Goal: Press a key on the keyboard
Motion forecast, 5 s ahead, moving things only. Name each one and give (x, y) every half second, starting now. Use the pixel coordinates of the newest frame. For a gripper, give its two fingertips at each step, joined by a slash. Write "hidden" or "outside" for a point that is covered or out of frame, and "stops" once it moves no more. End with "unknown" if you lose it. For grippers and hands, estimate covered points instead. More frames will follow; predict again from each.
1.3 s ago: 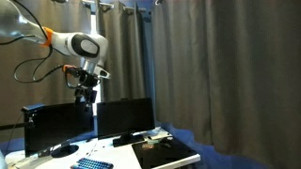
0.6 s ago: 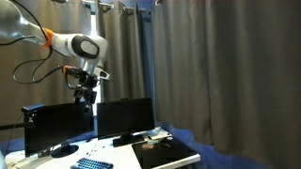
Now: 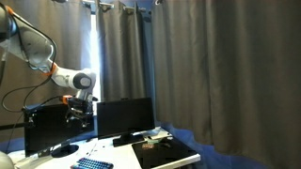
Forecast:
gripper: (82, 130)/(70, 127) (82, 139)/(71, 135) (84, 141)/(72, 137) (91, 148)/(81, 146) (95, 152)/(90, 151) (96, 154)/(96, 154) (97, 156)/(97, 156) (97, 159)/(96, 159) stops

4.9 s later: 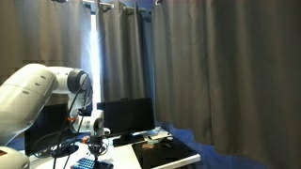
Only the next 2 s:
gripper: (97, 160)/(97, 160) (98, 157)/(98, 157) (101, 151)/(97, 150) (101, 143)/(92, 142) (99, 136)/(88, 136)

